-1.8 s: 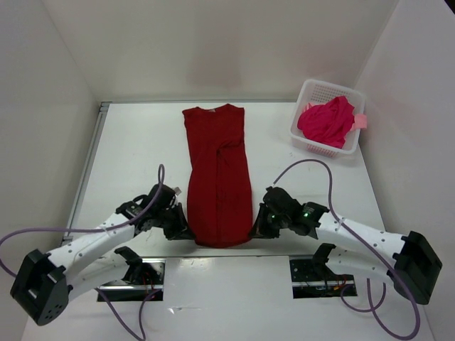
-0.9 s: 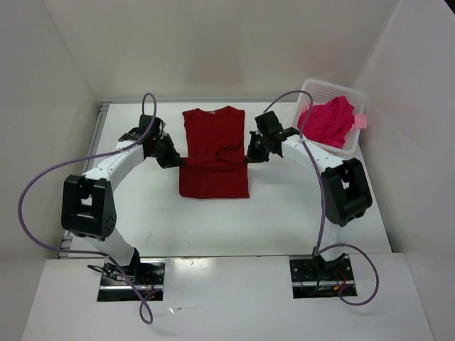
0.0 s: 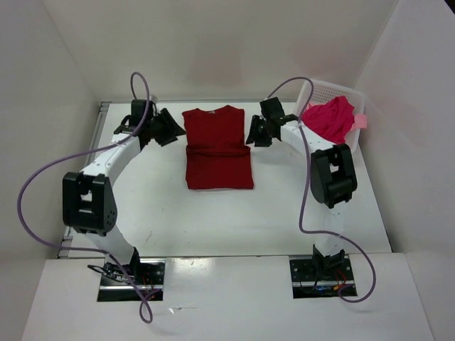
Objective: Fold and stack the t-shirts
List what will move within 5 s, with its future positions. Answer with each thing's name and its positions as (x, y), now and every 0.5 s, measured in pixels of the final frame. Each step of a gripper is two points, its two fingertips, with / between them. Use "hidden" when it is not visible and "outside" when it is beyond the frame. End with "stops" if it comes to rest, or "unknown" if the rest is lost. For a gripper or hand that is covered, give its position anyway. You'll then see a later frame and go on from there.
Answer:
dark red t-shirt: (217, 149) (217, 150) (216, 150) (215, 151) (214, 151) (214, 152) (213, 158) (218, 172) (220, 165) (222, 161) (220, 161)
robot's left gripper: (179, 139)/(187, 134) (208, 178)/(212, 175) (203, 187)/(209, 184) (185, 192)/(195, 186) (188, 192)/(196, 187) (188, 190)/(191, 189) (185, 194)/(185, 194) (181, 193)/(181, 193) (192, 150)/(192, 150) (185, 134)/(195, 127) (215, 164)/(220, 161)
robot's right gripper: (247, 143)/(254, 145) (229, 155)/(229, 155) (224, 156)/(224, 156) (235, 164)/(238, 164) (250, 187)/(257, 190) (247, 189)/(248, 189) (250, 194)/(250, 194) (255, 198)/(255, 198) (254, 143)/(254, 143) (250, 133)/(256, 136) (228, 145)/(228, 145)

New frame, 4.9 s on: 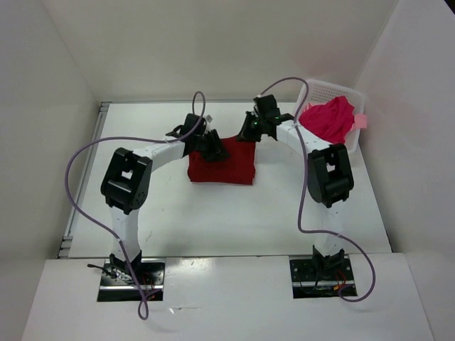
dark red t-shirt: (222, 161) (214, 165) (212, 168) (212, 168) (210, 168) (209, 169) (211, 172) (213, 174) stops
robot's left gripper: (223, 159)/(228, 156) (204, 173)/(210, 168) (182, 142)/(189, 134) (179, 154)/(186, 147) (180, 158)/(183, 154) (184, 143)/(184, 143) (171, 146)/(177, 139) (205, 165)/(209, 162) (192, 184)/(196, 180) (171, 172)/(184, 164) (170, 178)/(186, 171)
robot's right gripper: (236, 140)/(236, 140) (226, 144)/(226, 144) (234, 151)/(234, 151) (212, 183)/(213, 183) (205, 184)/(206, 185) (206, 187)/(207, 187) (209, 192)/(211, 192) (225, 187)/(225, 187) (236, 187)/(236, 187) (237, 183)/(238, 184) (242, 170)/(254, 172)

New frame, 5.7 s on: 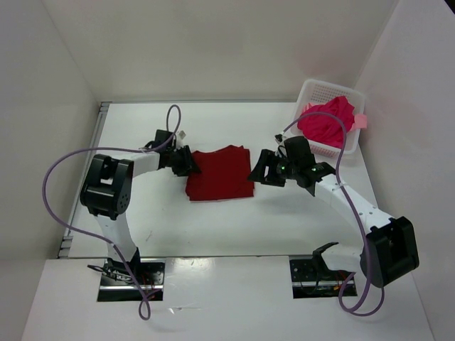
dark red t-shirt: (220, 174) (182, 147) (143, 123) (129, 130) (124, 131) stops
magenta t-shirt: (328, 122) (328, 122) (328, 122) (328, 122) (328, 122) (328, 122) (328, 122) (326, 125) (324, 128) (324, 128) (320, 115)
robot's left gripper: (196, 174)/(200, 172) (177, 139)/(177, 139) (122, 130)/(123, 129) (102, 148)/(110, 134) (97, 152)/(106, 134) (135, 136)/(151, 123) (195, 186)/(213, 184) (206, 192)/(224, 194) (206, 193)/(224, 195) (210, 195)/(227, 196) (201, 173)/(217, 168)
robot's right gripper: (248, 178)/(260, 181) (247, 179)/(259, 182) (245, 182)/(258, 185) (245, 181)/(258, 185) (245, 180)/(259, 183) (260, 128)/(263, 129) (325, 116)/(326, 118) (327, 131)/(329, 138) (324, 145)/(324, 147) (330, 125)/(330, 125) (334, 82)/(334, 82)

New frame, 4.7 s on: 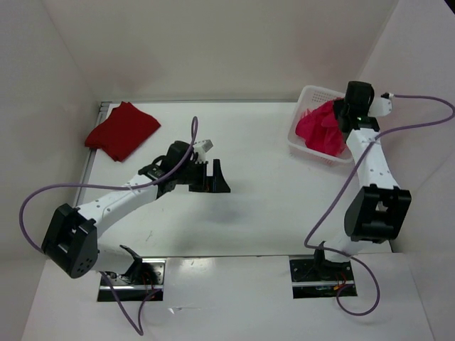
magenta t-shirt: (323, 127) (318, 108) (252, 144) (229, 220) (228, 213) (228, 213) (227, 203) (224, 178) (218, 181) (219, 175) (223, 159)
robot's left gripper: (212, 189)/(229, 190) (179, 164)/(193, 154) (159, 157)/(171, 144) (167, 157)/(185, 150) (200, 177)/(220, 180) (207, 205)/(217, 209) (209, 214)/(209, 214) (189, 190)/(189, 190) (176, 197)/(195, 197) (169, 173)/(185, 167) (179, 156)/(195, 154)
robot's right gripper: (338, 105)/(338, 105) (317, 56)/(317, 56) (297, 58)/(297, 58) (209, 146)/(215, 150) (258, 181)/(260, 182) (266, 213)/(279, 225) (259, 197)/(259, 197) (231, 117)/(242, 122) (251, 191)/(261, 195) (249, 172)/(249, 172) (256, 152)/(262, 155)

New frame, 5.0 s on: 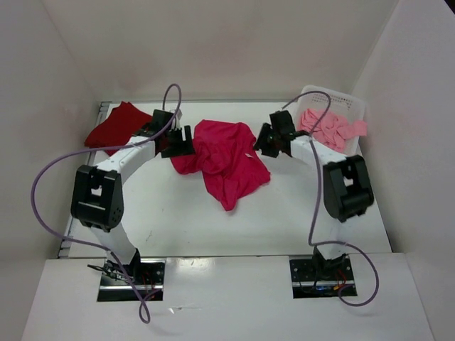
magenta t-shirt: (223, 159) (223, 159) (223, 159) (223, 159) (223, 160) (223, 162) (219, 182) (218, 185) (218, 184) (217, 176) (217, 176)
robot's left gripper: (177, 155)/(194, 153) (192, 148)/(195, 147) (159, 140)/(159, 140) (180, 157)/(193, 155) (186, 154)/(200, 153) (196, 151)/(196, 151) (137, 135)/(139, 134) (144, 135)/(151, 132) (162, 168)/(179, 166) (150, 185)/(169, 181) (166, 181)/(166, 181)
robot's right gripper: (253, 149)/(261, 153) (265, 182)/(272, 187) (259, 179)/(267, 184) (230, 196)/(239, 200) (228, 205)/(229, 205) (232, 208)/(232, 208) (249, 240)/(253, 241) (255, 196)/(264, 200) (271, 188)/(277, 192) (264, 162)/(270, 166) (267, 178)/(273, 181)

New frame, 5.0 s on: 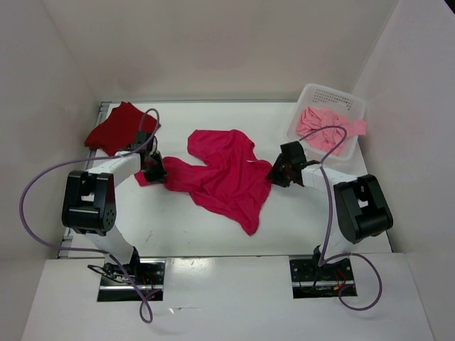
magenta t-shirt: (217, 176) (209, 171) (206, 163) (205, 160) (204, 158) (204, 158) (207, 158) (209, 151) (233, 119) (237, 105) (238, 94)
robot's left gripper: (166, 181)/(166, 181) (151, 152)/(151, 152) (151, 136)/(161, 131) (153, 163)/(153, 163) (155, 192)/(164, 185) (159, 184)/(159, 184) (151, 181)/(151, 181) (146, 151)/(146, 151) (109, 75)/(109, 75) (104, 66)/(104, 66) (96, 21)/(96, 21)
robot's right gripper: (267, 178)/(273, 181) (270, 174)/(270, 174) (276, 145)/(280, 148) (259, 159)/(260, 160) (256, 165)/(259, 166) (254, 165)/(258, 166) (263, 169)/(263, 169) (286, 160)/(286, 160) (368, 45)/(368, 45) (286, 32)/(286, 32) (299, 4)/(299, 4)

